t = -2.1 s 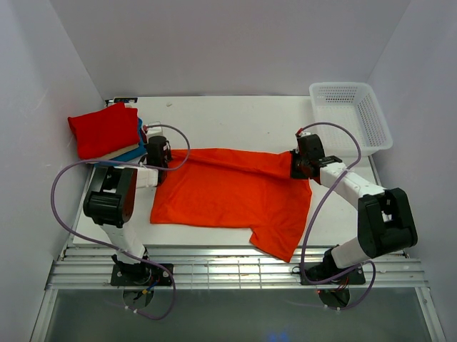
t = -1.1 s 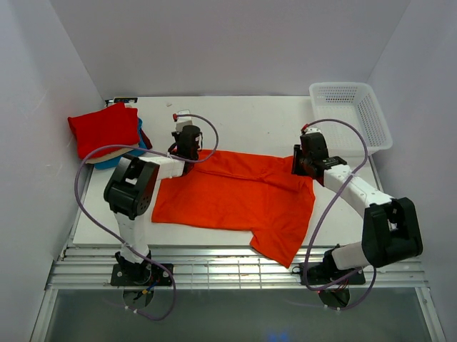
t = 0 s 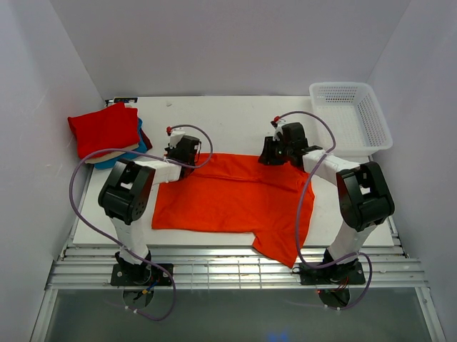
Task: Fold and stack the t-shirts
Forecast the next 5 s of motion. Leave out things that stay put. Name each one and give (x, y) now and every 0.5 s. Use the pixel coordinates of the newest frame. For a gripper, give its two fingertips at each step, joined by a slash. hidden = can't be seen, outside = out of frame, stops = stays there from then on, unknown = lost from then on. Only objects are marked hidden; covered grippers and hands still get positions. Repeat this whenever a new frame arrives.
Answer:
orange t-shirt: (239, 199) (239, 199) (238, 199) (231, 197) (231, 197) (231, 199) (231, 200) (231, 200) (232, 195) (234, 188) (235, 183)
robot's left gripper: (175, 159)/(175, 159) (175, 158)/(175, 158) (173, 157)/(173, 157) (171, 151)/(171, 151) (171, 151)/(171, 151) (171, 154)/(171, 154) (165, 160)/(165, 160) (165, 165)/(165, 165) (157, 178)/(157, 178) (155, 176)/(155, 176) (157, 171)/(157, 171)
robot's right gripper: (259, 160)/(264, 160) (258, 169)/(263, 168) (263, 174)/(263, 174) (261, 183)/(261, 183) (246, 199)/(250, 198) (262, 175)/(270, 173) (286, 178)/(286, 178) (289, 177)/(289, 177) (295, 176)/(295, 176) (293, 166)/(293, 166) (296, 157)/(296, 157)

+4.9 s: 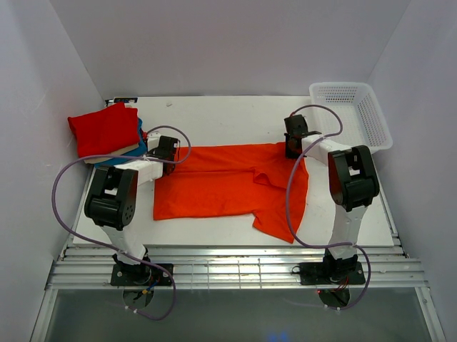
robot's left gripper: (156, 171)/(156, 171) (157, 170)/(157, 170) (159, 163)/(167, 161) (154, 171)/(169, 165) (148, 206)/(165, 199) (153, 214)/(168, 207) (151, 219)/(166, 213) (151, 218)/(166, 212) (156, 216)/(165, 213) (153, 214)/(164, 211) (159, 212)/(159, 212)
robot's right gripper: (294, 157)/(294, 157) (300, 157)/(300, 157) (305, 140)/(310, 140) (291, 167)/(298, 167) (277, 209)/(284, 209) (281, 227)/(288, 227) (285, 230)/(295, 229) (290, 233)/(294, 233) (290, 233)/(290, 233) stops

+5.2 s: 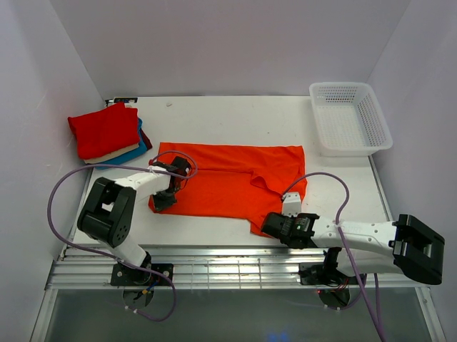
orange t-shirt: (233, 184) (232, 180) (232, 173) (231, 168) (230, 165) (230, 162) (231, 159) (230, 157) (231, 154) stops
robot's left gripper: (159, 211)/(159, 211) (164, 204)/(164, 204) (169, 182)/(169, 182) (166, 169)/(166, 169) (167, 169)/(167, 169) (167, 162)/(167, 162) (169, 159)/(169, 159) (168, 154)/(168, 154) (166, 146)/(166, 146) (158, 118)/(175, 113) (234, 152)/(234, 152)
robot's right gripper: (289, 233)/(289, 233) (288, 211)/(288, 211) (292, 177)/(292, 177) (290, 163)/(290, 163) (293, 156)/(293, 156) (293, 161)/(293, 161) (293, 161)/(293, 161) (292, 160)/(292, 160) (291, 160)/(291, 160) (292, 159)/(297, 159) (301, 144)/(301, 144)

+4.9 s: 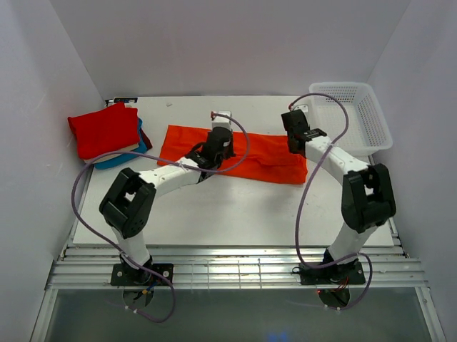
orange t-shirt: (233, 153) (233, 153) (232, 155) (231, 159) (227, 165) (226, 167) (226, 167) (226, 167) (226, 168) (226, 162) (228, 161)
robot's left gripper: (229, 143)/(229, 143) (234, 165)/(234, 165) (233, 170)/(233, 170) (232, 174)/(232, 174) (228, 180)/(228, 180) (243, 169)/(243, 169) (214, 163)/(214, 163) (175, 165)/(175, 165) (163, 175)/(163, 175) (167, 174)/(167, 174) (189, 190)/(189, 190)
robot's right gripper: (299, 148)/(304, 148) (273, 162)/(273, 162) (264, 172)/(264, 172) (262, 171)/(262, 171) (258, 157)/(258, 157) (272, 141)/(272, 141) (284, 170)/(284, 170) (284, 181)/(284, 181) (287, 186)/(287, 186) (284, 174)/(284, 174) (282, 158)/(282, 158)

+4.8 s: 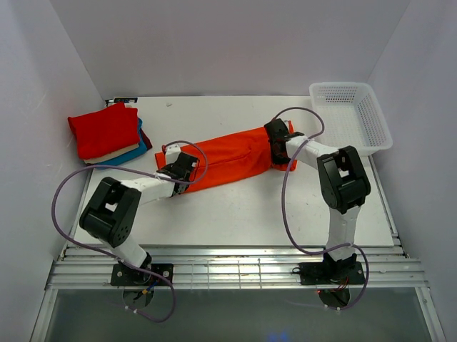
orange t-shirt: (226, 158) (232, 166) (239, 173) (242, 178) (236, 180) stops
robot's left gripper: (179, 183)/(179, 183) (196, 203)/(196, 203) (216, 225)/(216, 225) (242, 234)/(242, 234) (255, 229)/(255, 229) (248, 195)/(264, 197) (210, 211)/(227, 214) (205, 231)/(220, 231) (202, 241)/(216, 239) (206, 239)/(220, 237) (208, 240)/(217, 238)
robot's right gripper: (282, 163)/(282, 163) (289, 158)/(289, 158) (292, 148)/(292, 148) (277, 132)/(277, 132) (251, 124)/(251, 124) (251, 108)/(261, 107) (263, 183)/(276, 180) (265, 216)/(279, 213) (264, 233)/(277, 230) (262, 235)/(275, 232) (257, 238)/(270, 235)

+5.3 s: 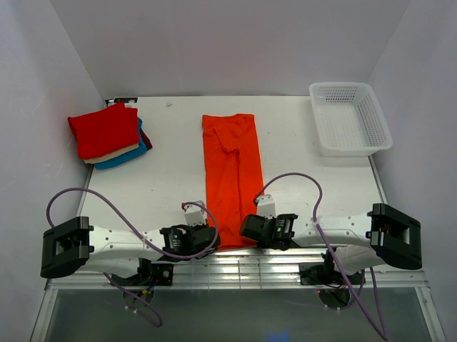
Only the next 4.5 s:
orange t-shirt: (233, 182) (232, 177) (231, 154) (231, 140) (231, 131) (231, 127) (230, 126) (230, 126) (229, 129) (226, 142)
robot's left gripper: (213, 241)/(213, 241) (212, 233)/(212, 233) (211, 196)/(211, 196) (215, 165)/(215, 165) (212, 144)/(212, 144) (213, 131)/(215, 130) (202, 113)/(208, 111) (229, 148)/(229, 148) (226, 149)/(226, 149) (228, 169)/(228, 169)
robot's right gripper: (262, 238)/(262, 238) (258, 232)/(258, 232) (258, 198)/(258, 198) (251, 162)/(251, 162) (250, 141)/(250, 141) (246, 132)/(252, 130) (251, 112)/(262, 111) (238, 144)/(238, 144) (238, 149)/(238, 149) (240, 163)/(240, 163)

